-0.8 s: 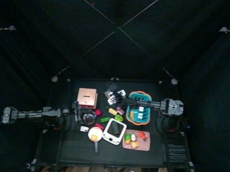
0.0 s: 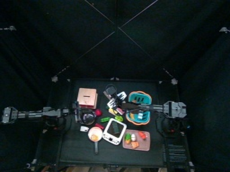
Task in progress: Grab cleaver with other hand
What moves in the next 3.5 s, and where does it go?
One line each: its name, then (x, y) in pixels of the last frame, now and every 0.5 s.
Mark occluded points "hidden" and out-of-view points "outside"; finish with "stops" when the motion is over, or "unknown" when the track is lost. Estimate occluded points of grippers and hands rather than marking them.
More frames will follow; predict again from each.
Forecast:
toy cleaver: (108, 95) (113, 101) (118, 112) (117, 120) (117, 122) stops
robot's left gripper: (89, 111) (89, 111) (89, 115) (90, 121) (95, 124) (102, 122) (106, 121) (107, 122)
robot's right gripper: (112, 100) (119, 109) (125, 117) (127, 122) stops

